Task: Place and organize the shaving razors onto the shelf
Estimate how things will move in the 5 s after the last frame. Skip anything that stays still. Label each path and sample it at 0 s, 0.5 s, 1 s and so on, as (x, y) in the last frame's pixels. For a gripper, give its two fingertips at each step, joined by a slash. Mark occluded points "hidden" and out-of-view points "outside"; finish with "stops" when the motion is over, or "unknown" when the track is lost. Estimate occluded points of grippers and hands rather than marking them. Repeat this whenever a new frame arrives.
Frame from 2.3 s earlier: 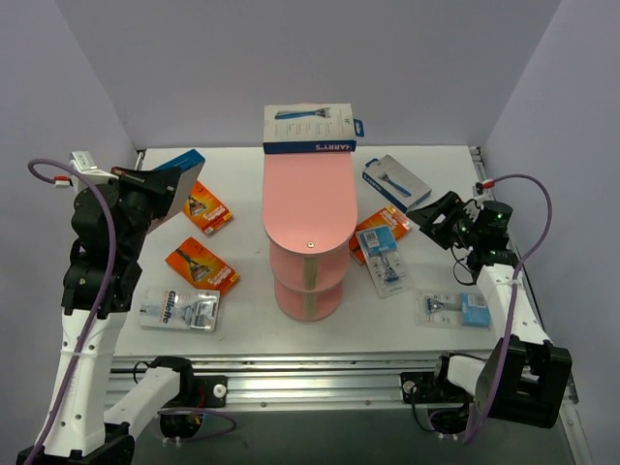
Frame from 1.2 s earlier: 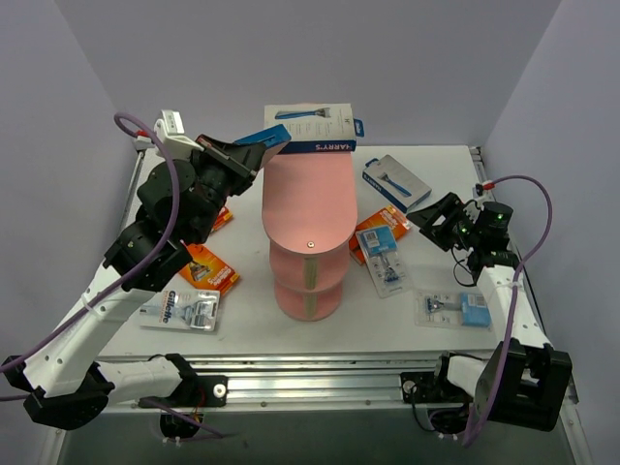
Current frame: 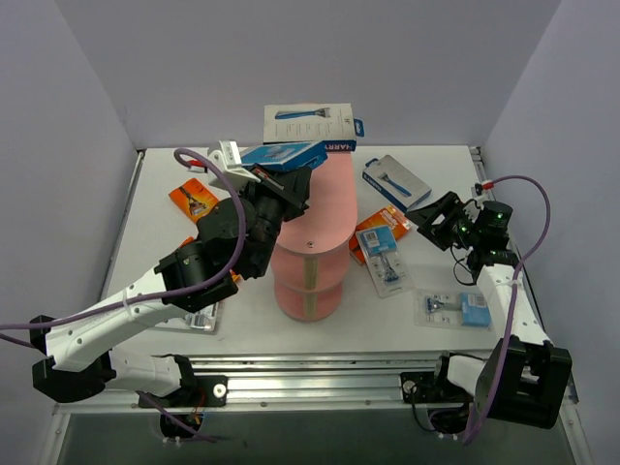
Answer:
blue Harry's razor box: (277, 163) (279, 168) (281, 171) (281, 181) stops
robot's left gripper: (307, 167)/(307, 167) (320, 184)/(320, 184) (323, 192)/(323, 192) (323, 202)/(333, 197) (322, 206)/(341, 198) (235, 189)/(258, 184) (191, 156)/(231, 153) (172, 107)/(206, 101) (211, 136)/(234, 131) (220, 151)/(242, 146) (224, 154)/(244, 151)
robot's right gripper: (407, 214)/(419, 228) (407, 215)/(419, 228) (407, 215)/(418, 229) (407, 215)/(418, 229) (408, 216)/(418, 230) (415, 200)/(427, 214) (423, 160)/(437, 173) (412, 145)/(426, 157) (363, 149)/(374, 155) (332, 171)/(344, 176) (333, 177)/(345, 182)

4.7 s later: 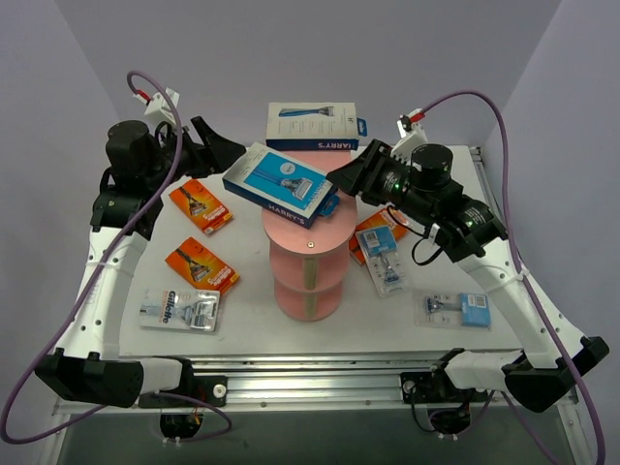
blue Harry's razor box: (281, 184) (281, 184) (281, 184) (281, 184) (291, 184) (301, 184) (309, 183) (310, 178) (311, 173) (310, 169) (310, 168)
robot's left gripper: (222, 151)/(243, 147) (224, 156)/(244, 154) (230, 160)/(247, 158) (233, 165)/(248, 164) (237, 172)/(250, 171) (247, 178)/(260, 178) (260, 185)/(273, 186) (264, 183)/(277, 185) (261, 175)/(275, 176) stops
robot's right gripper: (329, 175)/(341, 179) (333, 181)/(345, 186) (321, 198)/(334, 203) (319, 200)/(331, 204) (320, 197)/(330, 201) (333, 192)/(344, 196) (349, 178)/(361, 184) (348, 168)/(360, 174) (346, 165)/(357, 171) (345, 161)/(356, 167) (345, 160)/(356, 165)

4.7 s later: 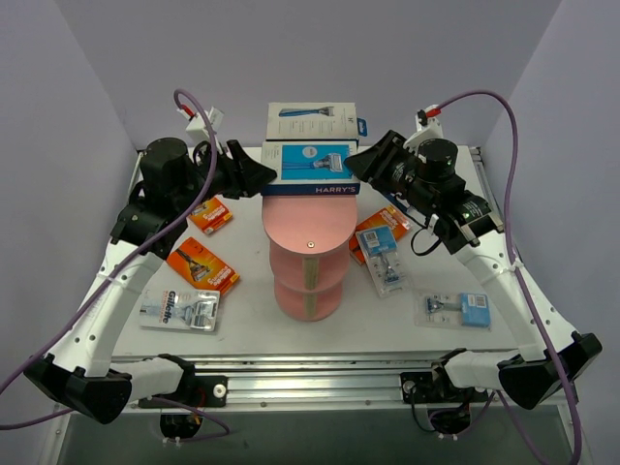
robot's left gripper: (261, 171)/(276, 172) (261, 170)/(276, 171) (259, 169)/(276, 170) (256, 170)/(276, 171) (254, 171)/(277, 172) (246, 168)/(274, 169) (224, 163)/(252, 163) (180, 199)/(214, 196) (172, 227)/(207, 221) (179, 233)/(214, 230) (184, 233)/(220, 232)
robot's right gripper: (345, 161)/(356, 166) (345, 159)/(356, 165) (343, 159)/(356, 165) (340, 159)/(357, 167) (340, 159)/(360, 169) (345, 157)/(365, 168) (357, 160)/(377, 170) (395, 178)/(418, 192) (416, 190)/(434, 207) (408, 158)/(431, 172) (391, 166)/(417, 173)

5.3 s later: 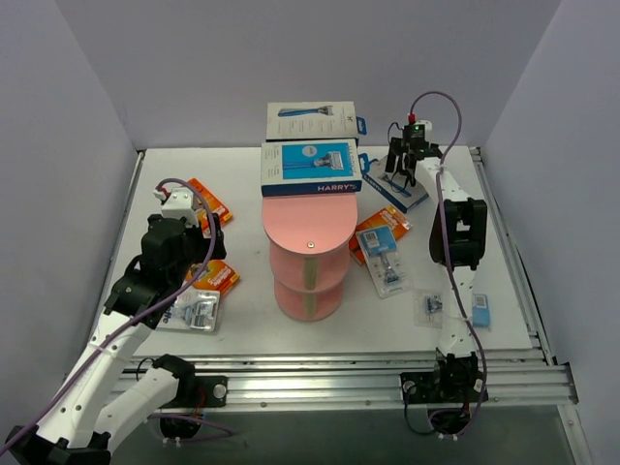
grey Harry's razor box: (397, 183) (401, 188) (419, 204) (425, 214) (429, 222) (429, 222) (429, 222) (437, 220) (448, 216) stops
robot's right gripper: (395, 169)/(422, 173) (410, 183)/(432, 189) (436, 206)/(450, 213) (447, 223)/(454, 227) (440, 239)/(447, 245) (438, 207)/(455, 220) (410, 205)/(431, 213) (418, 203)/(437, 209) (442, 199)/(458, 207) (440, 193)/(461, 206) (455, 216)/(477, 232)

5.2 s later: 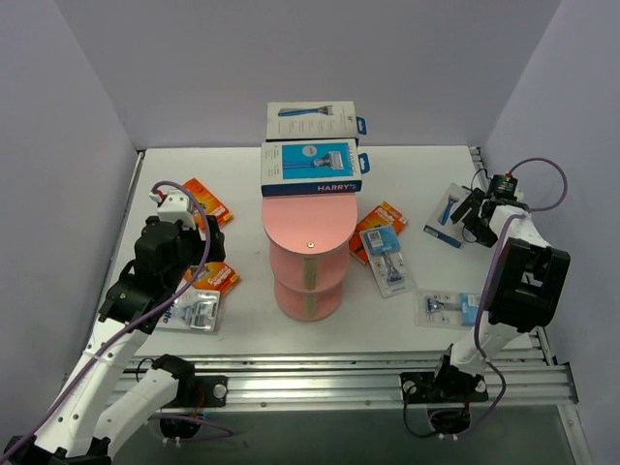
grey Harry's razor box: (451, 215) (446, 208) (440, 200) (436, 194) (436, 190) (436, 185) (436, 184) (437, 184) (432, 185) (424, 187) (418, 192)
robot's right gripper: (455, 223)/(476, 240) (449, 221)/(469, 239) (430, 217)/(448, 235) (411, 184)/(429, 200) (425, 177)/(441, 193) (445, 160)/(461, 174) (450, 165)/(467, 178) (462, 168)/(478, 180) (459, 179)/(467, 185) (447, 194)/(454, 199) (439, 205)/(448, 213)

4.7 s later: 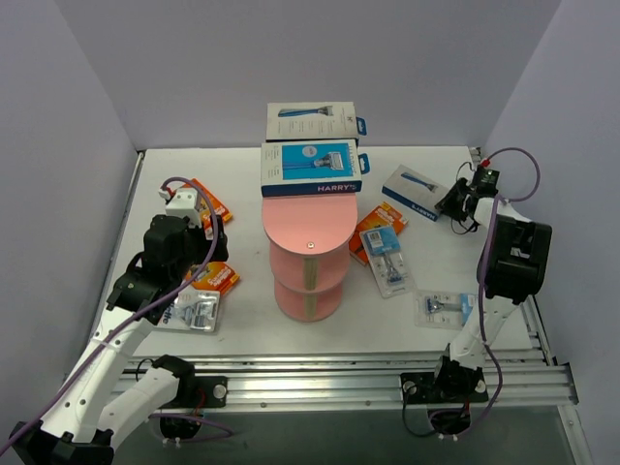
grey Harry's razor box: (418, 192) (418, 192) (418, 192) (418, 192) (418, 192) (417, 191) (416, 190) (415, 187) (420, 183) (438, 186) (458, 167)
robot's right gripper: (438, 205)/(444, 210) (452, 209)/(461, 219) (460, 218)/(466, 229) (454, 219)/(459, 230) (451, 208)/(455, 218) (448, 205)/(451, 212) (447, 205)/(449, 211) (444, 204)/(445, 207) (448, 184)/(448, 186) (453, 170)/(455, 173) (469, 148)/(471, 151)

